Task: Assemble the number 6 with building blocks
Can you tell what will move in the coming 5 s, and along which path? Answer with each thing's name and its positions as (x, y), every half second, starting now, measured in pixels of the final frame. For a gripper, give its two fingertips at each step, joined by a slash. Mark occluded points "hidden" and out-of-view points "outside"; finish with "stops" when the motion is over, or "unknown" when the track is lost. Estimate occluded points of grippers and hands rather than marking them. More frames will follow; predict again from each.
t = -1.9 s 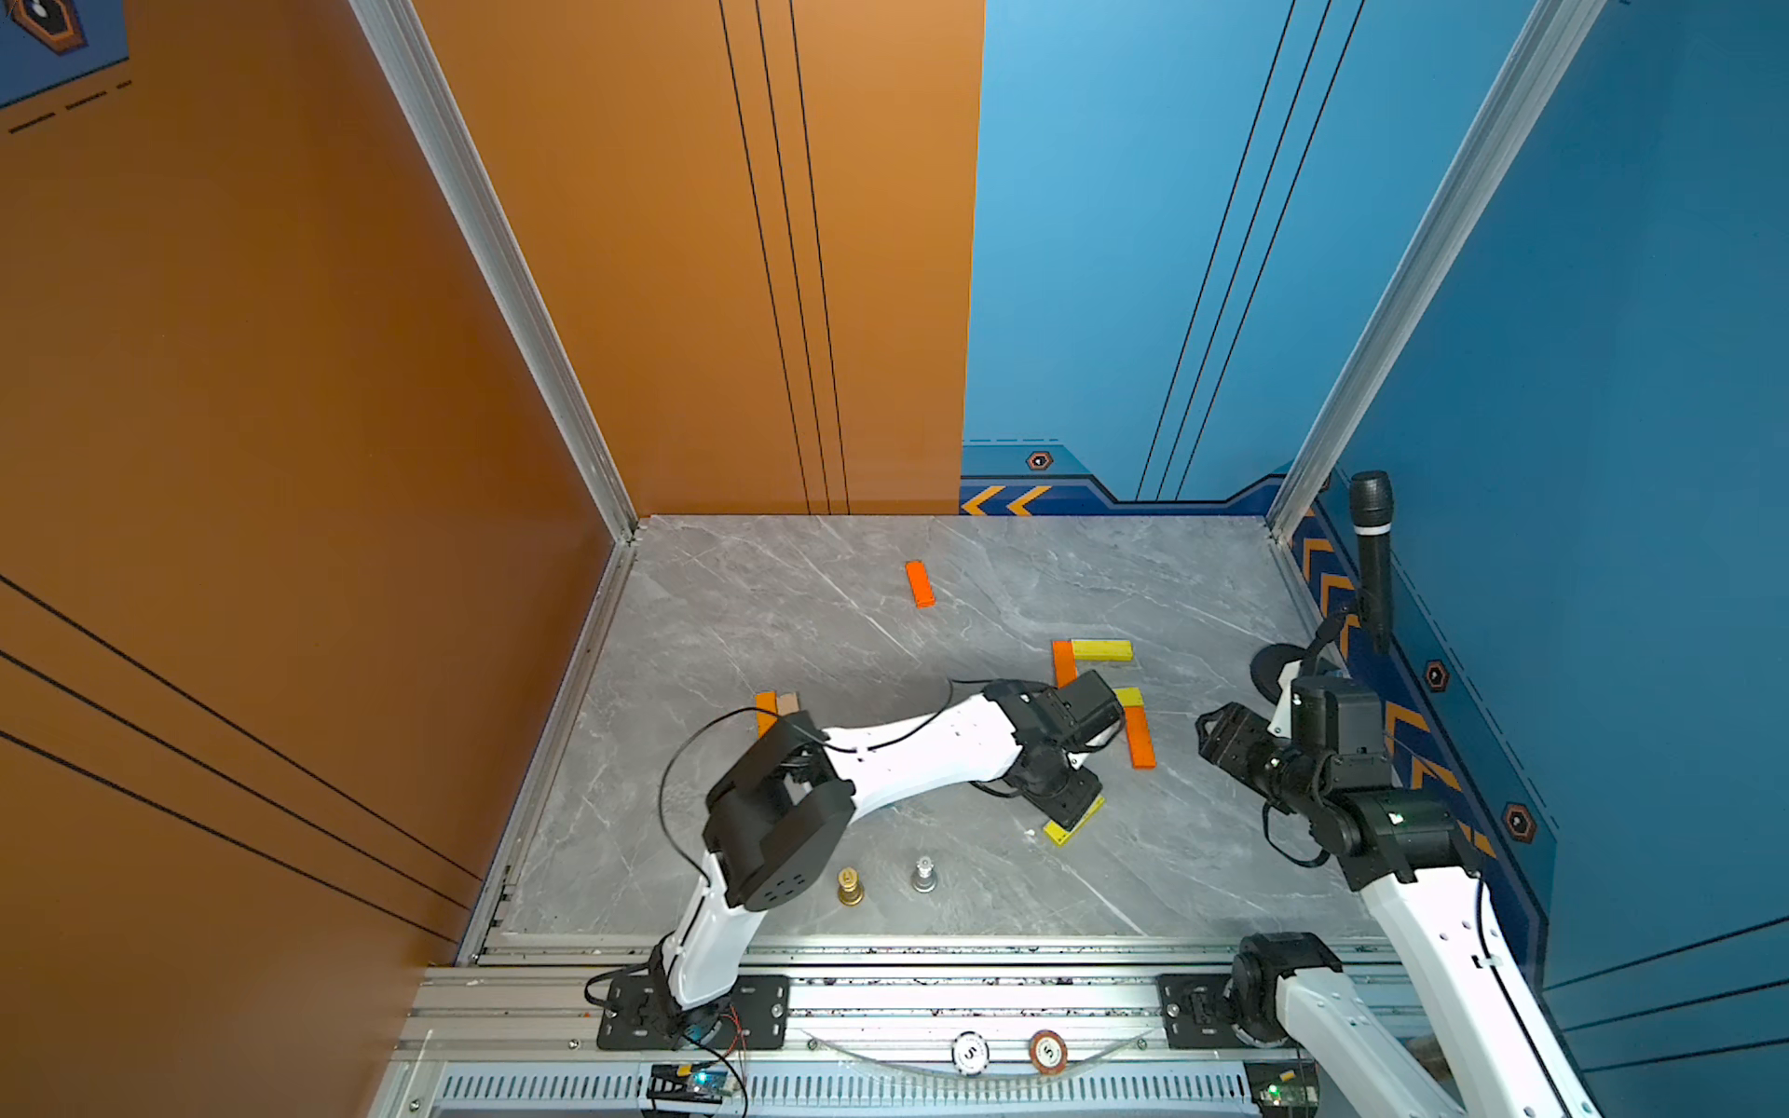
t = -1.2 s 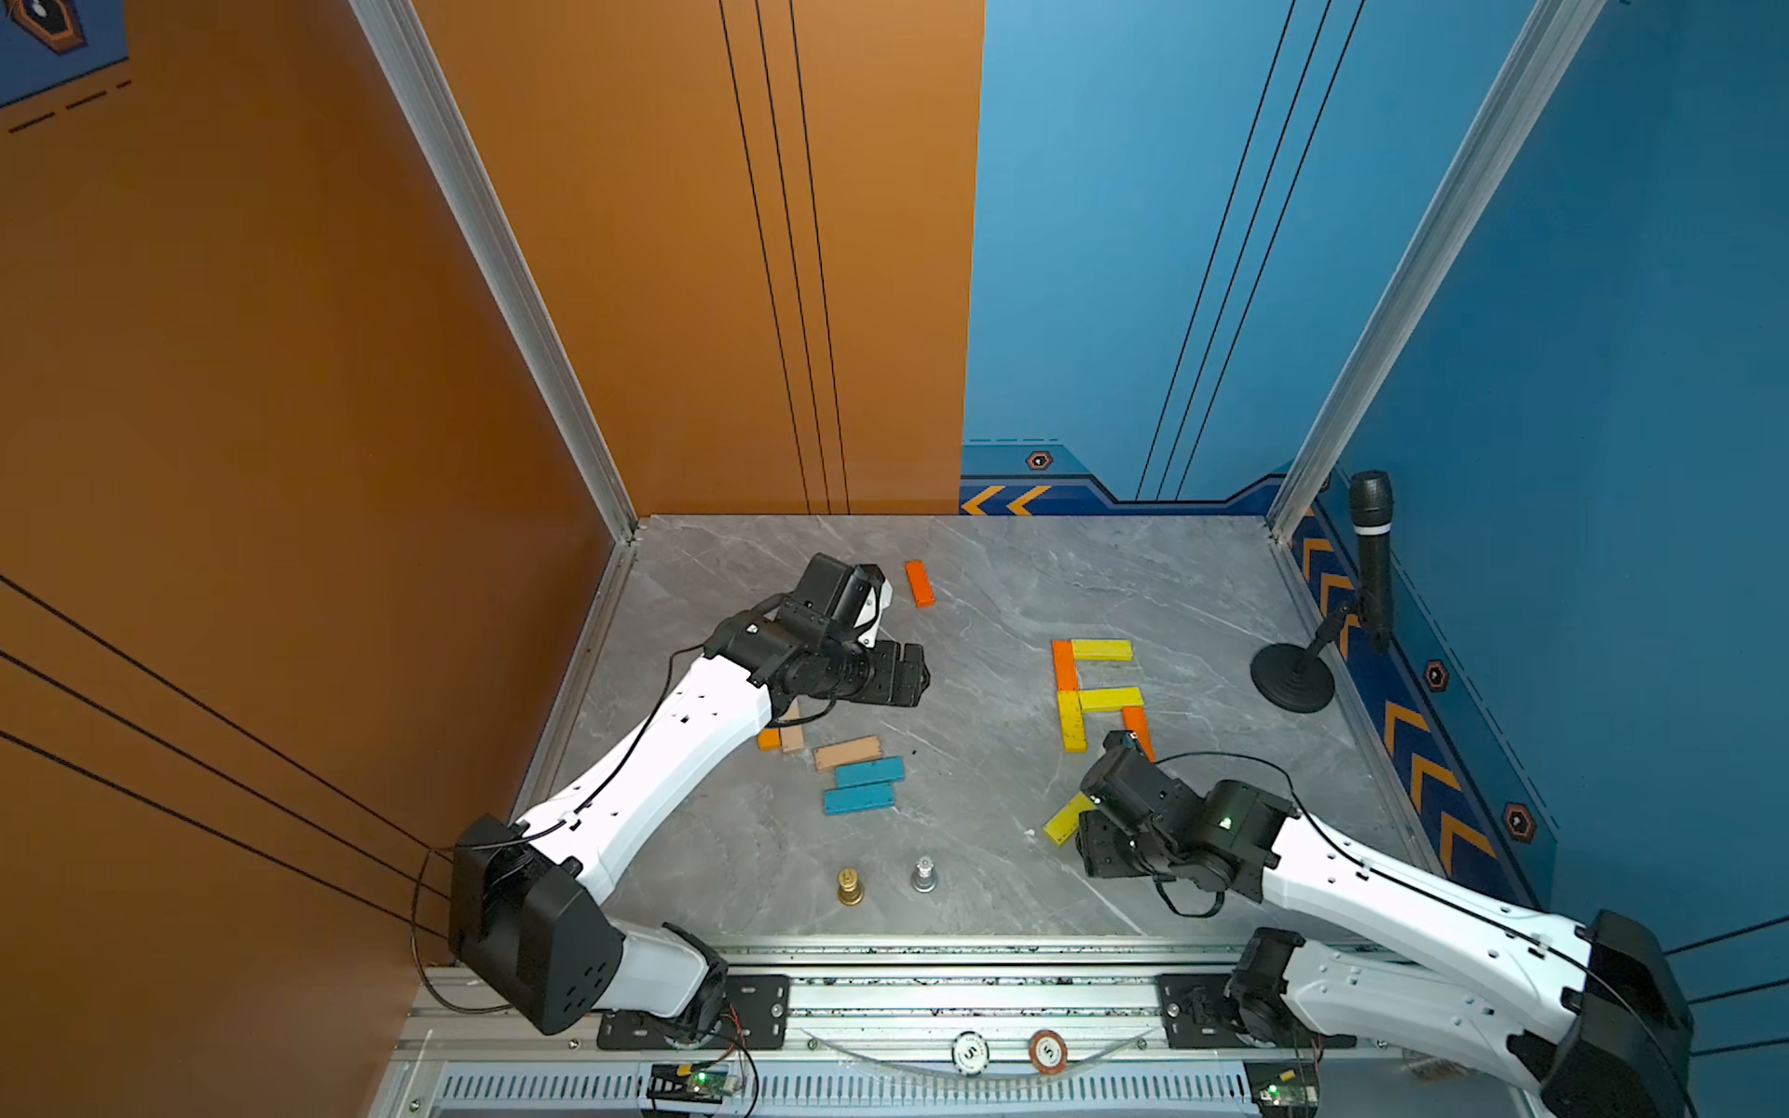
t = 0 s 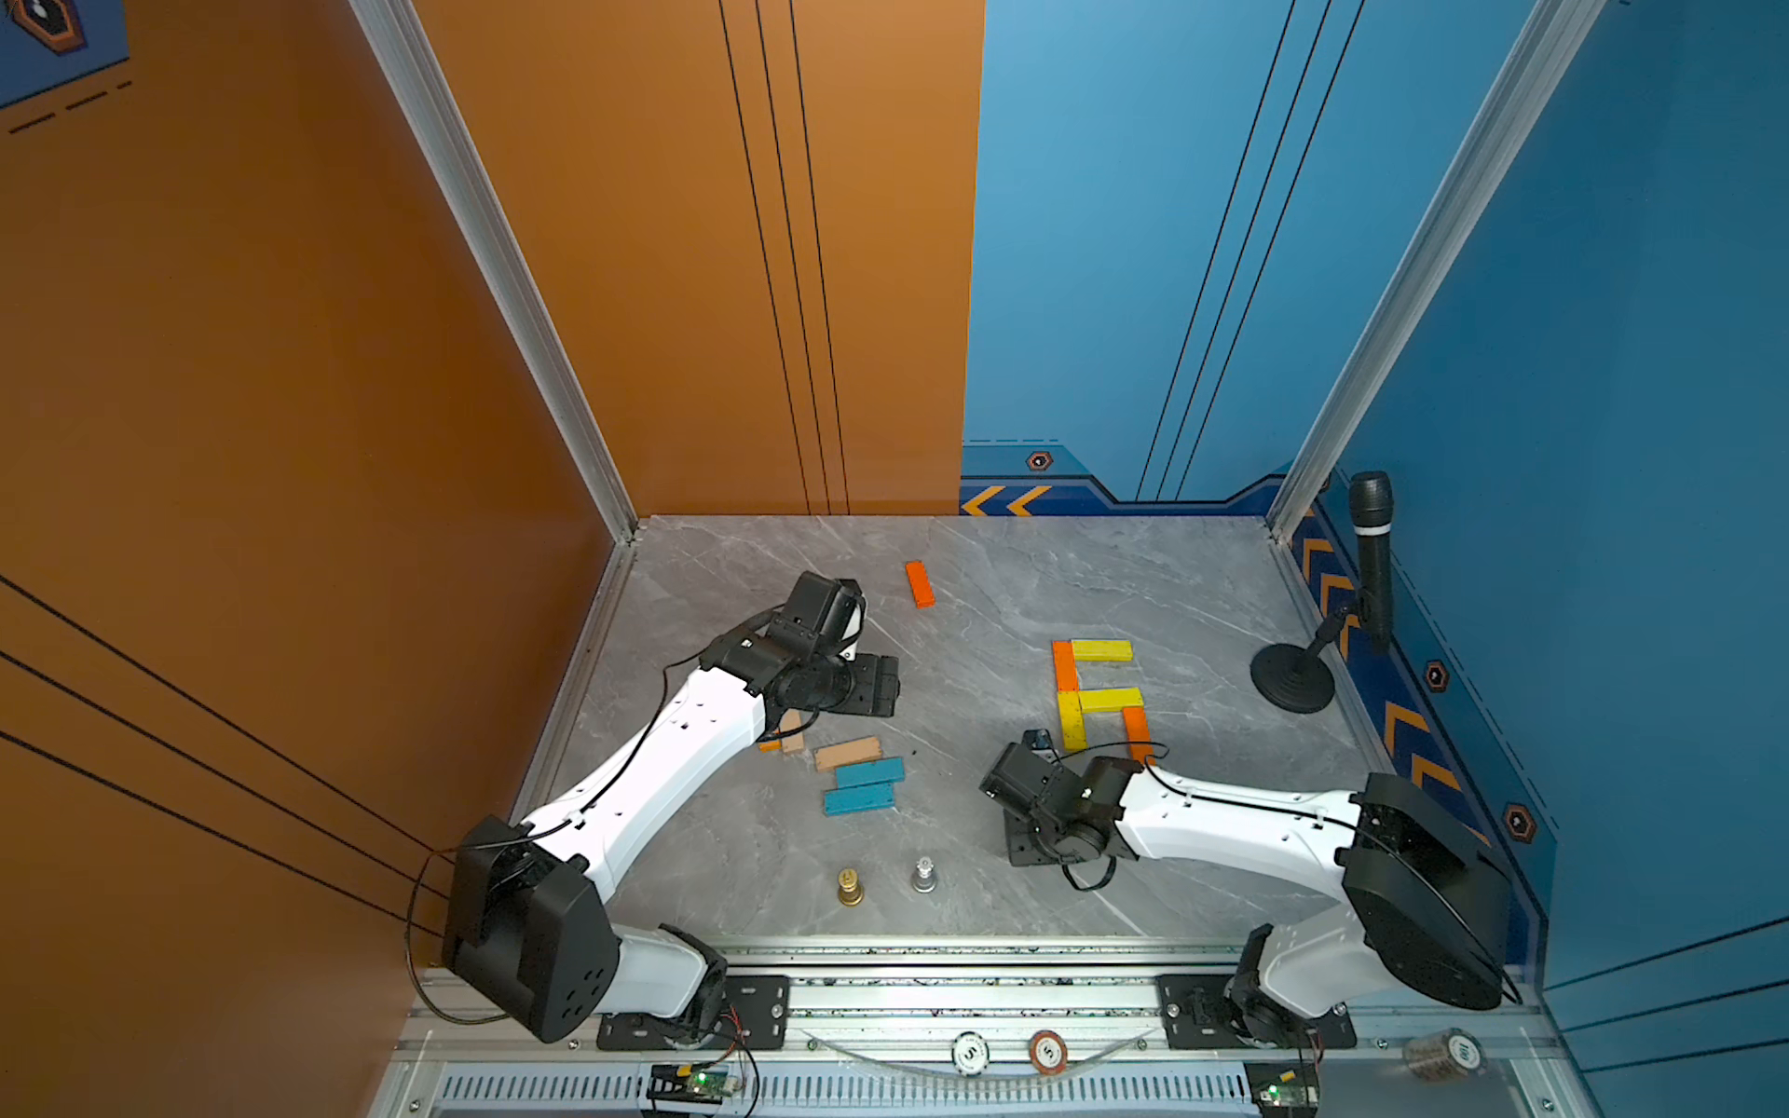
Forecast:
robot's right gripper: (1014, 841)/(1048, 839) (1031, 834)/(1067, 838) (1033, 824)/(1071, 832) (1035, 817)/(1073, 827) (1050, 796)/(1085, 807) (1056, 784)/(1090, 795) (1059, 777)/(1093, 788) (1060, 774)/(1094, 785) (1060, 774)/(1094, 784) (1067, 769)/(1100, 780) (1047, 764)/(1085, 772)

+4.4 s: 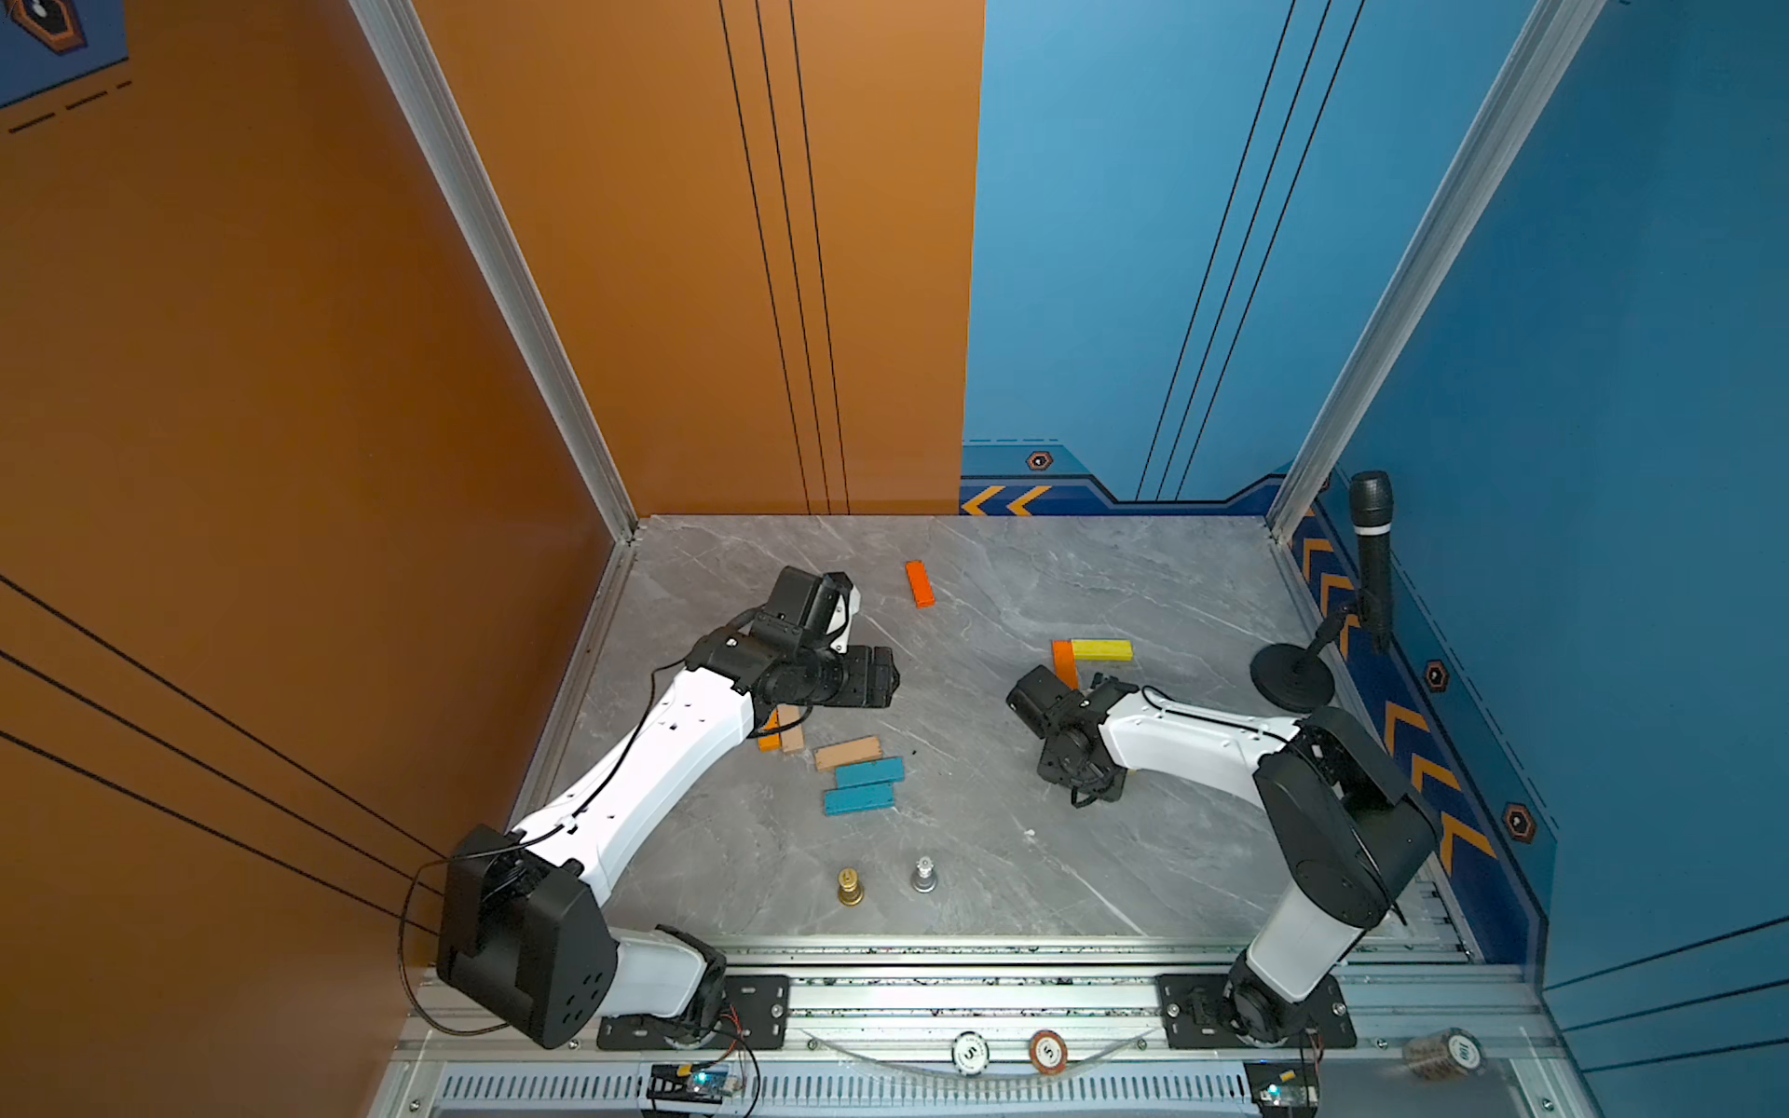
robot's right gripper: (1067, 769)/(1100, 780) (1053, 765)/(1090, 774) (1076, 754)/(1118, 763) (1136, 747)/(1171, 758) (1107, 731)/(1108, 731) (1096, 726)/(1097, 727) (1092, 720)/(1093, 720) (1090, 715)/(1090, 715) (1104, 693)/(1106, 693) (1115, 669)/(1118, 670) (1105, 672)/(1107, 673)

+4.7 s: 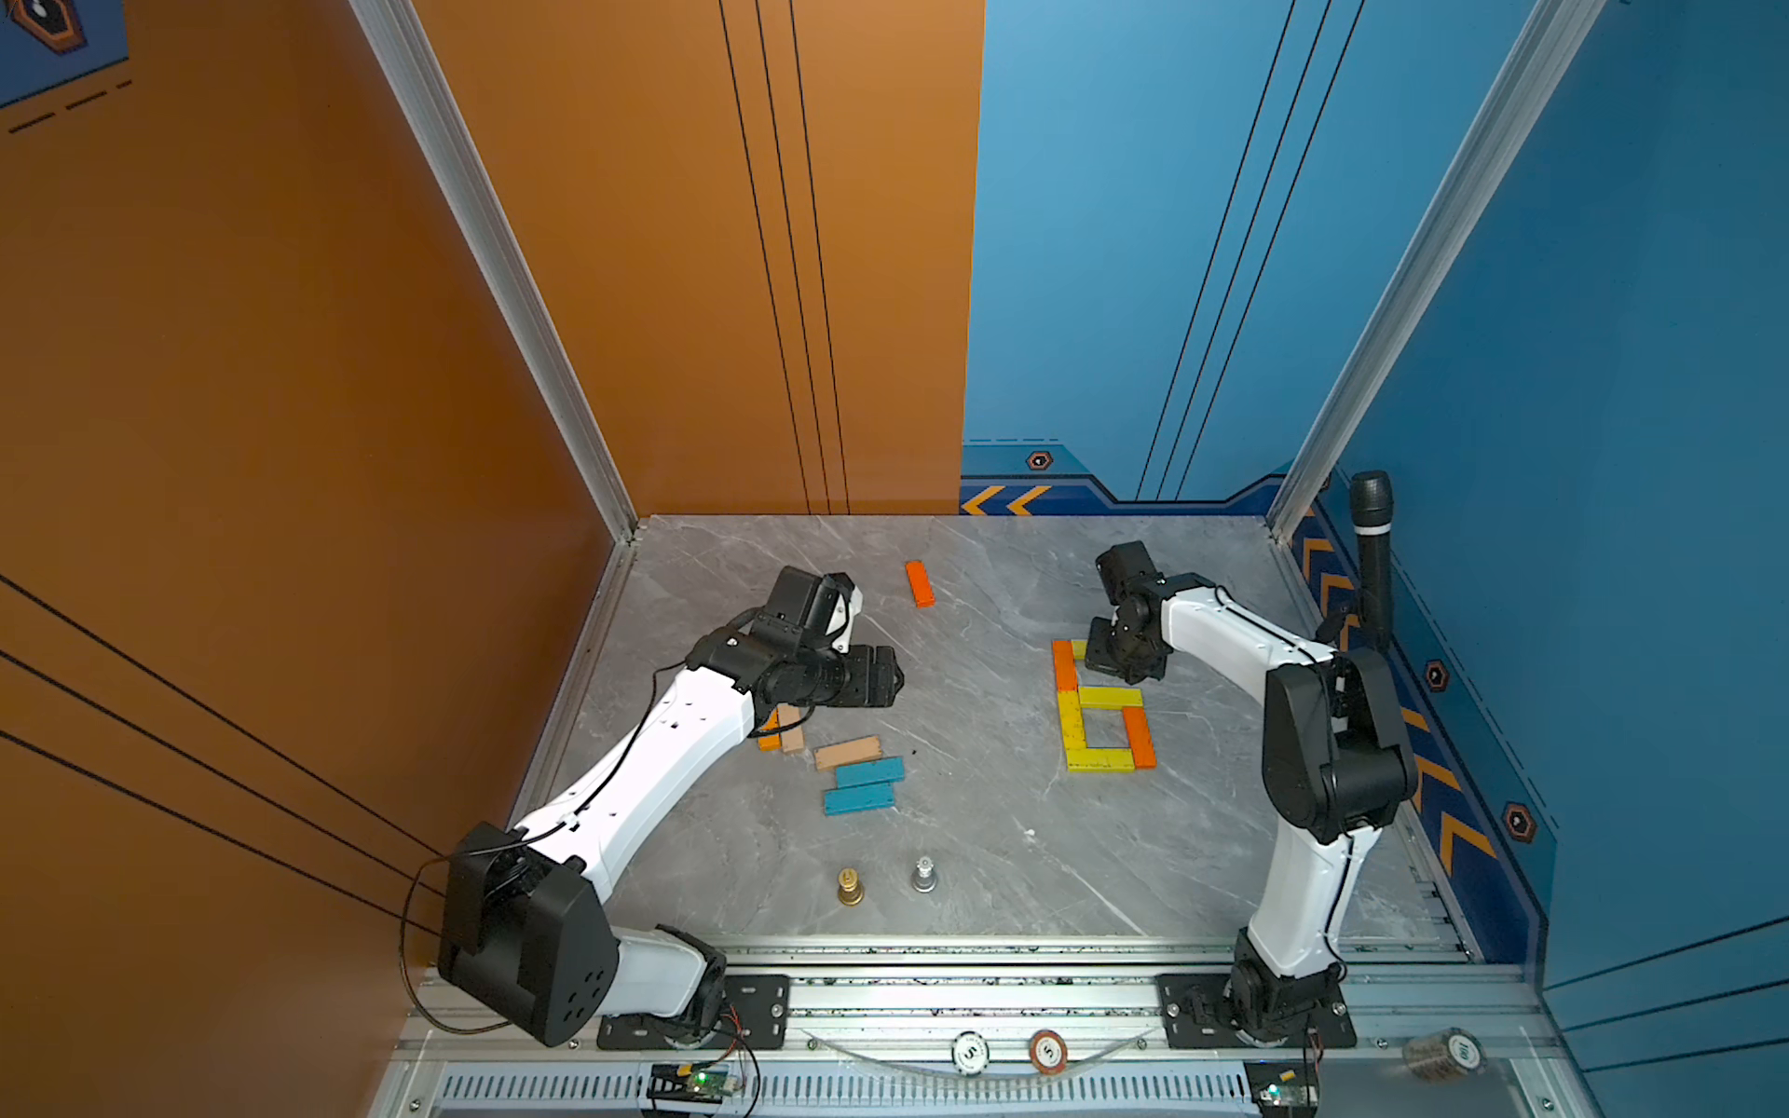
robot's right gripper: (1109, 668)/(1111, 668) (1101, 672)/(1104, 673) (1097, 677)/(1099, 677) (1093, 677)/(1095, 678) (1090, 674)/(1092, 674) (1083, 676)/(1086, 677) (1080, 678)/(1084, 679) (1080, 679)/(1084, 680) (1080, 679)/(1085, 680) (1083, 682)/(1087, 683) (1100, 630)/(1115, 633)

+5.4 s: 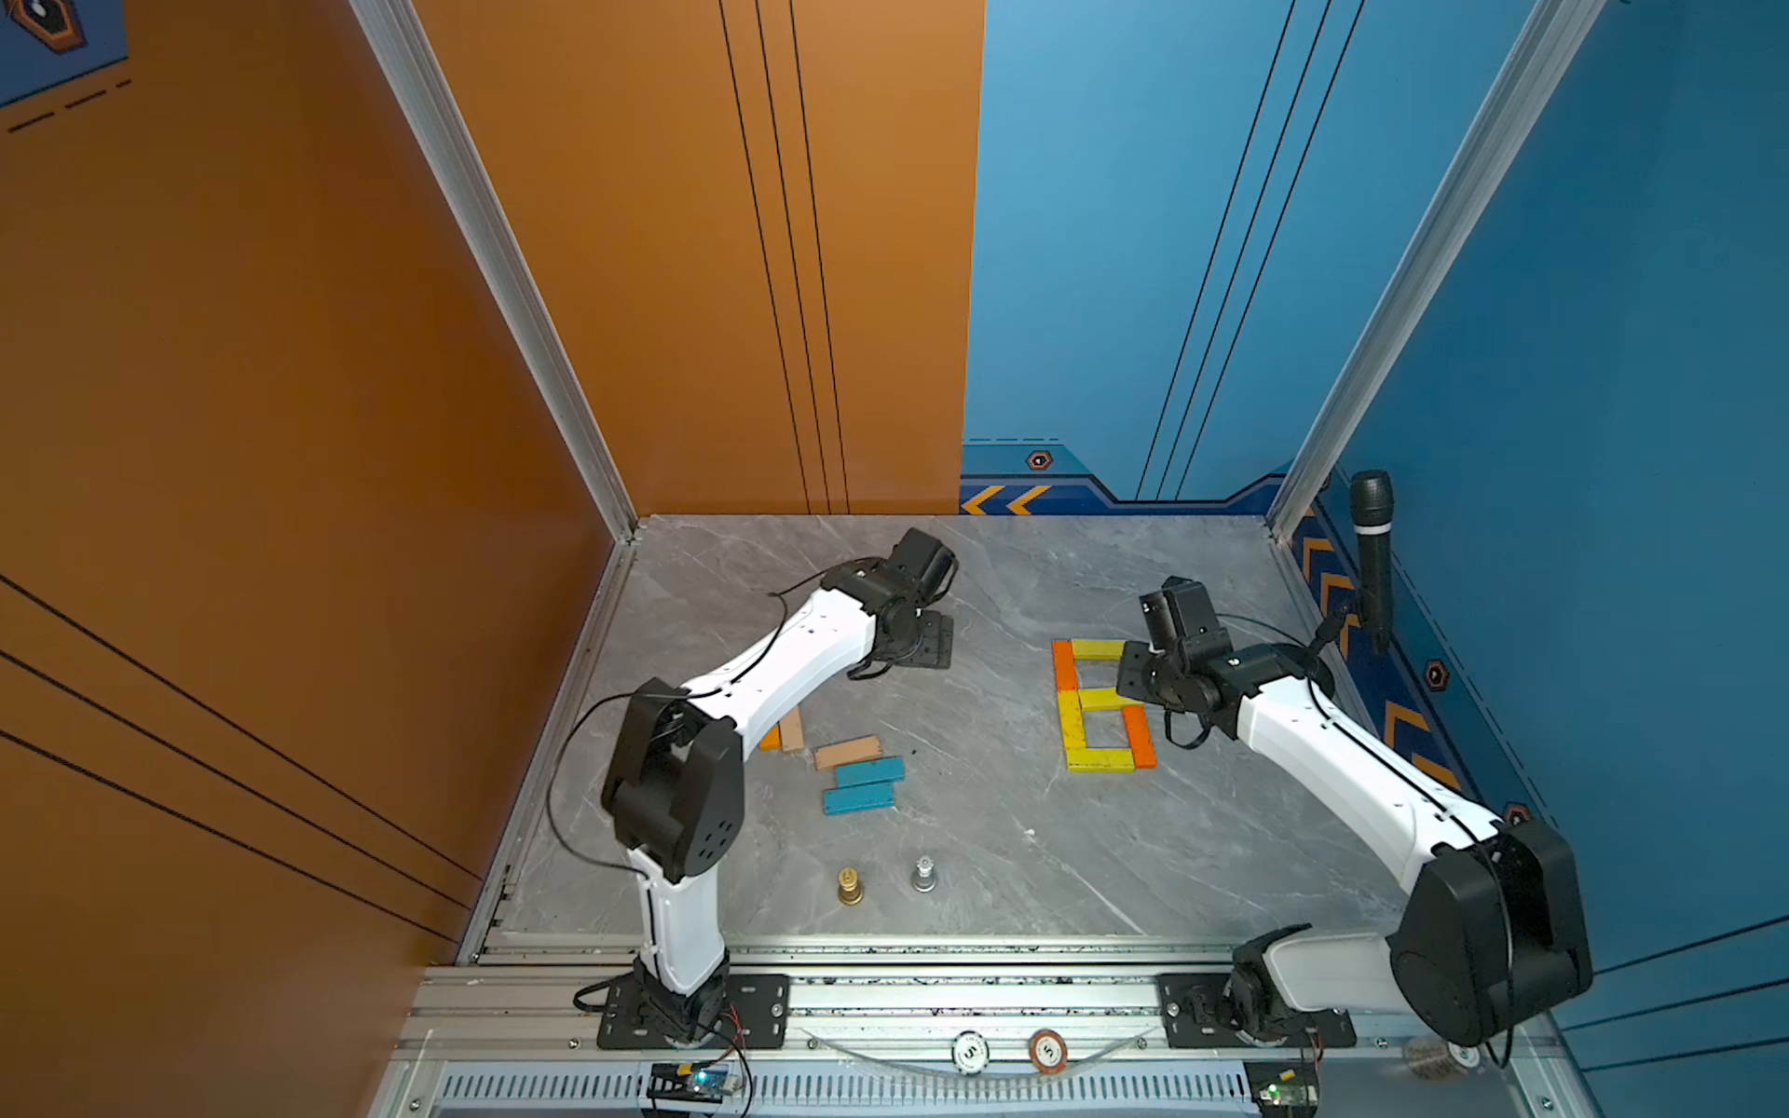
robot's left gripper: (874, 646)/(935, 650) (899, 603)/(950, 602) (897, 590)/(930, 587) (902, 597)/(930, 595) (906, 608)/(922, 607) (922, 677)/(940, 677) (907, 691)/(955, 688) (853, 692)/(916, 684) (803, 730)/(873, 719) (781, 774)/(852, 761) (797, 774)/(853, 766)
robot's right gripper: (1126, 670)/(1151, 675) (1086, 684)/(1110, 687) (1083, 687)/(1106, 691) (1087, 685)/(1110, 688) (1101, 680)/(1125, 684) (1112, 692)/(1137, 697) (1113, 699)/(1137, 705) (1106, 702)/(1140, 708) (1059, 703)/(1114, 704) (1045, 704)/(1100, 701) (1047, 709)/(1098, 705)

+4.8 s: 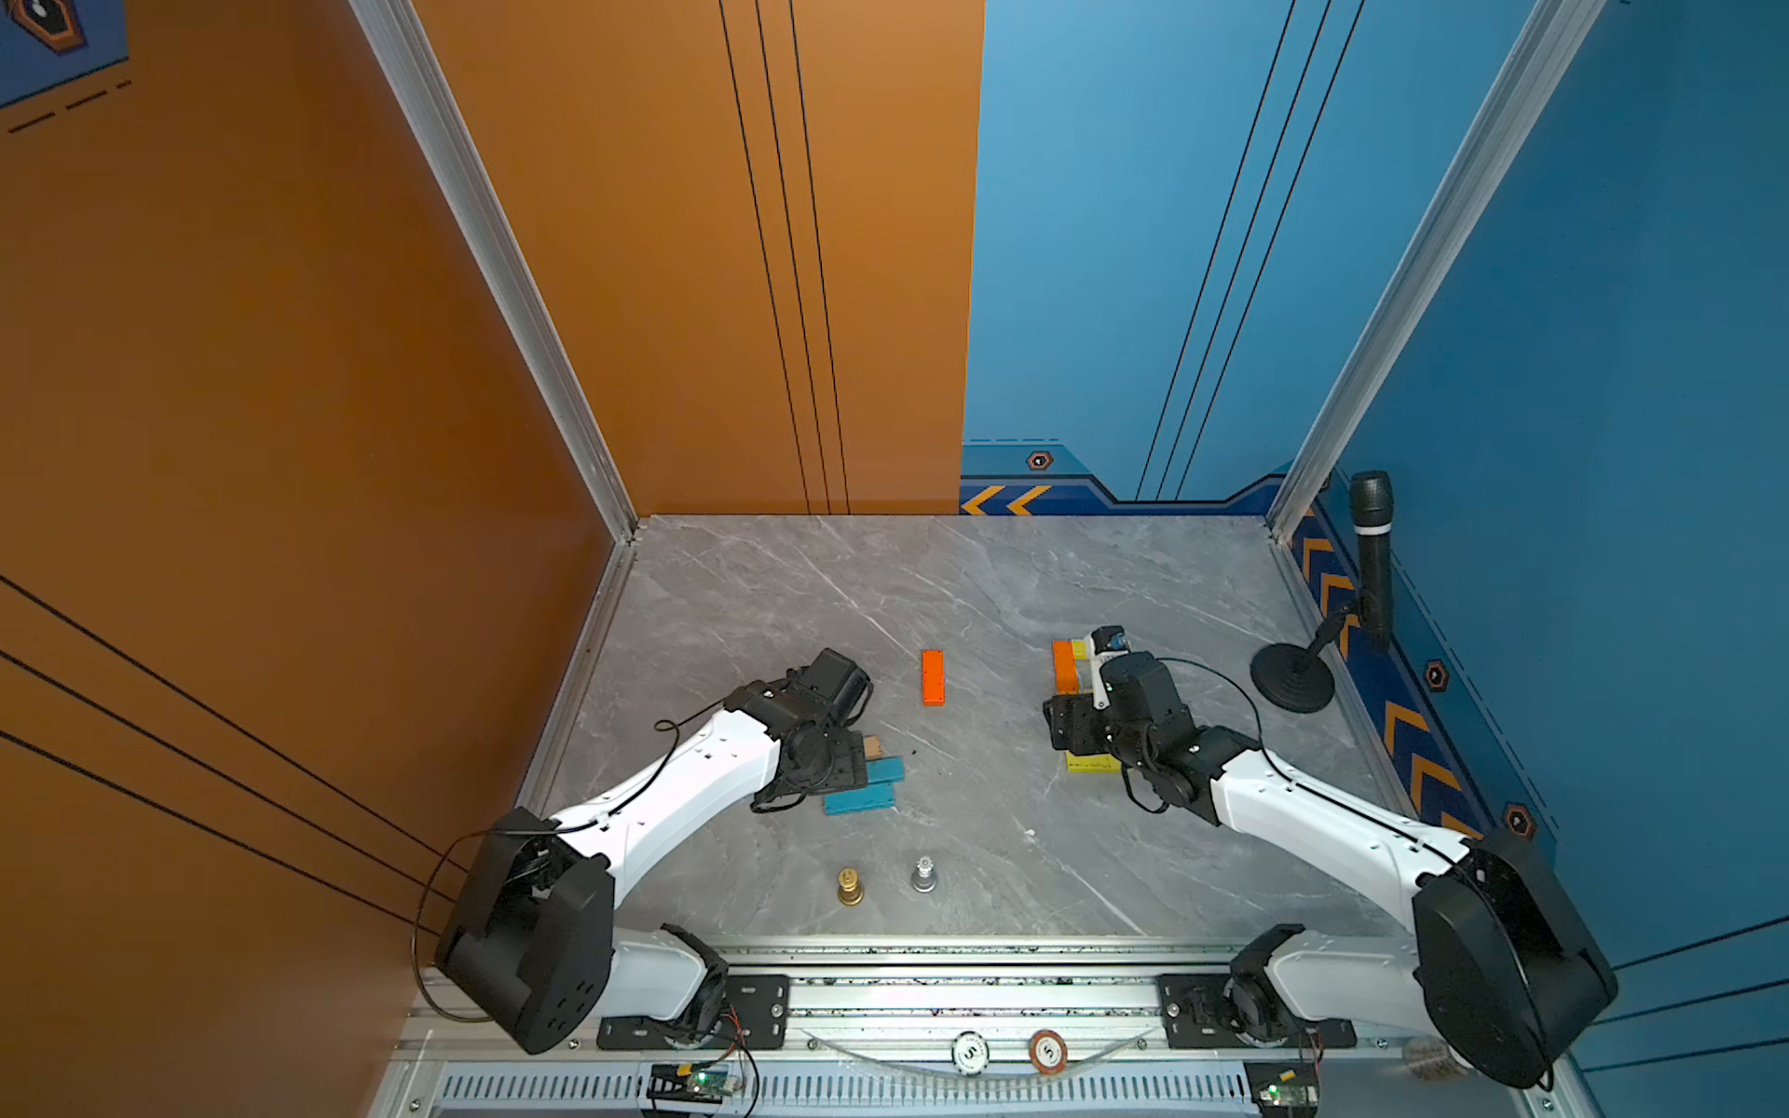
tan wooden block: (847, 752) (847, 752) (852, 752) (862, 749) (864, 749) (867, 739) (883, 701) (881, 688) (881, 688) hidden hidden
robot's left gripper: (785, 783)/(850, 773) (815, 744)/(882, 738) (814, 750)/(881, 742) (815, 757)/(880, 745) (818, 757)/(880, 742) (831, 741)/(888, 718) (849, 709)/(905, 684) (848, 677)/(907, 667) (839, 653)/(898, 643) (829, 730)/(886, 728) (837, 744)/(887, 744)

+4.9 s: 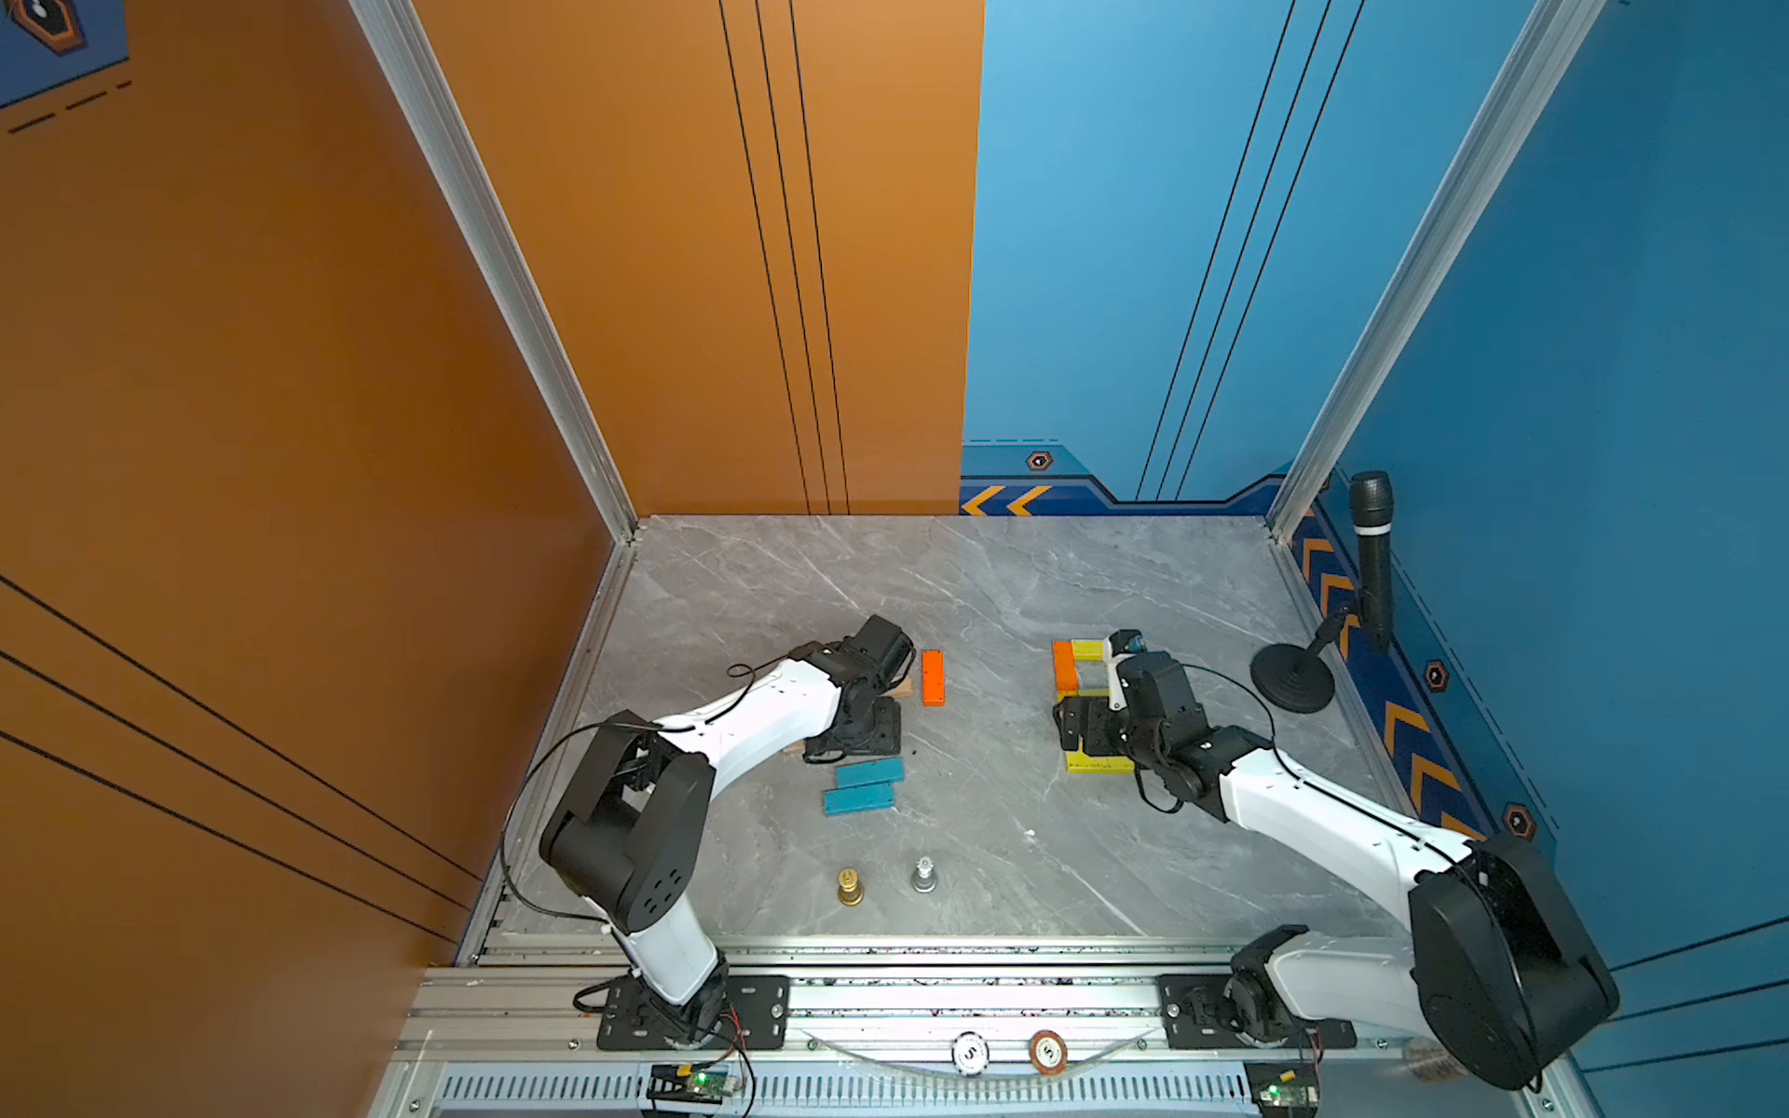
orange block: (931, 676) (931, 676) (931, 676) (931, 676) (931, 676) (932, 676) (933, 676) (973, 648) (1033, 641) (1040, 654) hidden
tan wooden block: hidden hidden hidden hidden hidden (882, 679) (885, 679) (889, 679) (903, 675) (917, 668) (917, 668)
robot's left gripper: (834, 742)/(886, 742) (852, 747)/(895, 748) (852, 720)/(895, 719) (862, 694)/(904, 690) (845, 689)/(891, 676) (822, 676)/(871, 657) (826, 684)/(876, 667) (851, 681)/(901, 669) (881, 676)/(929, 663) (836, 641)/(888, 616) (757, 676)/(820, 647)
robot's right gripper: (1056, 712)/(1116, 712) (1056, 712)/(1116, 712) (1052, 716)/(1112, 714) (983, 714)/(1035, 705) (932, 695)/(977, 687) (921, 700)/(957, 693) (932, 690)/(943, 688) (976, 666)/(989, 665) (1034, 672)/(1048, 672) (1019, 693)/(1033, 692) (895, 708)/(909, 705)

